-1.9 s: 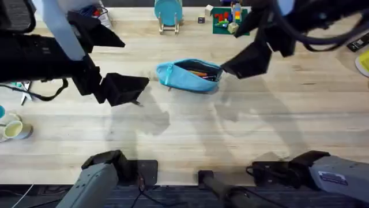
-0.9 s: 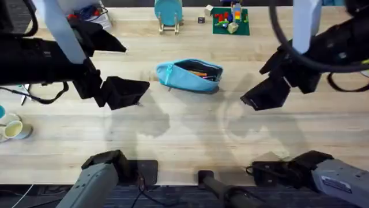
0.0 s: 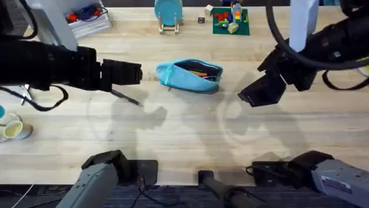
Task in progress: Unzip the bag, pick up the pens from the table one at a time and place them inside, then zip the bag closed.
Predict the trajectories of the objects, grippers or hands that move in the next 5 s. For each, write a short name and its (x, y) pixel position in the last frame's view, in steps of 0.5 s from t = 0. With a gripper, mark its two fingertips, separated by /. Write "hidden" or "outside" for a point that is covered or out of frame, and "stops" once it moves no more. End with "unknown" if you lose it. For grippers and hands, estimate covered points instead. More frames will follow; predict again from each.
black pen: (126, 97) (126, 97) (126, 97) (126, 97) (126, 97) (126, 97) (126, 97) (125, 98) (124, 99) (119, 97) (114, 94)
robot's left gripper: (107, 69)/(138, 73) (111, 81)/(138, 67) (94, 102)/(119, 77) (97, 104)/(116, 79) (103, 104)/(117, 79) (108, 107)/(121, 84) (112, 110)/(126, 89) (118, 101)/(122, 96) (120, 99)/(120, 99) (119, 99)/(120, 99) (109, 91)/(109, 91)

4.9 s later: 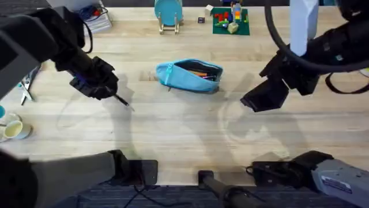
black pen: (116, 96) (105, 87) (103, 81) (99, 73) (103, 57) (131, 44) (159, 40) (180, 40) (194, 49) (197, 57) (198, 61)
robot's left gripper: (112, 92)/(112, 92) (102, 82)/(102, 82) (98, 74)/(98, 74) (97, 64)/(97, 64) (99, 54)/(99, 54) (135, 37)/(135, 37) (164, 36)/(164, 36) (185, 37)/(185, 37) (200, 49)/(200, 49) (201, 59)/(201, 59) (202, 61)/(202, 61)

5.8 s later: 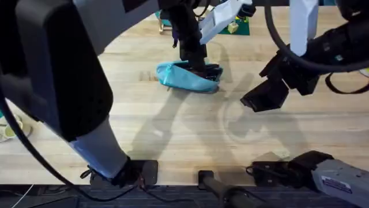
robot's left gripper: (203, 68)/(203, 68) (202, 69)/(202, 69) (200, 60)/(202, 79) (201, 57)/(203, 79) (202, 40)/(207, 65) (192, 13)/(200, 45) outside/(176, 29) (128, 8)/(152, 43) (118, 34)/(143, 63) (120, 33)/(145, 62) (127, 40)/(150, 69)

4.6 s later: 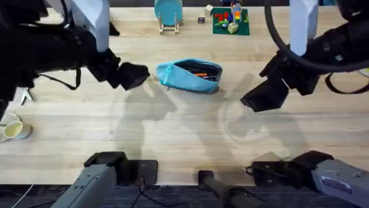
robot's left gripper: (121, 35)/(145, 64) (130, 41)/(152, 71) (126, 47)/(144, 75) (118, 48)/(134, 72) (112, 47)/(128, 69) stops
robot's right gripper: (242, 97)/(260, 74) (242, 97)/(260, 74) (242, 97)/(260, 74) (248, 109)/(265, 86) (219, 75)/(238, 66) (191, 69)/(217, 67) (174, 75)/(205, 76) (165, 62)/(199, 66) (155, 61)/(191, 63) (151, 60)/(188, 59) (153, 69)/(188, 68)

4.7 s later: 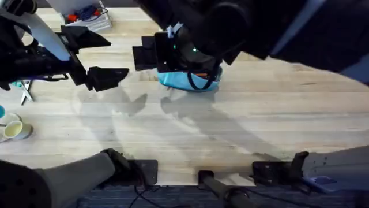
robot's right gripper: (153, 65)/(189, 63) (153, 71)/(187, 70) (155, 78)/(186, 78) (154, 80)/(184, 80) (156, 72)/(185, 74) (158, 71)/(185, 73) (159, 69)/(183, 71) (164, 68)/(180, 69) (174, 68)/(174, 68) stops

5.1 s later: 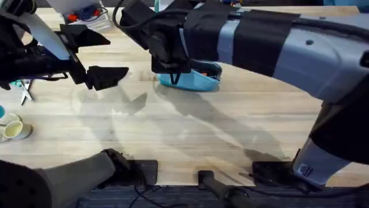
robot's left gripper: (110, 43)/(127, 66) (110, 42)/(127, 65) (108, 38)/(125, 63) (106, 27)/(124, 53) (115, 32)/(128, 51) (130, 34)/(140, 52) (145, 36)/(153, 55) (150, 43)/(156, 60) (155, 52)/(160, 67) (161, 57)/(165, 71) (163, 64)/(163, 64)

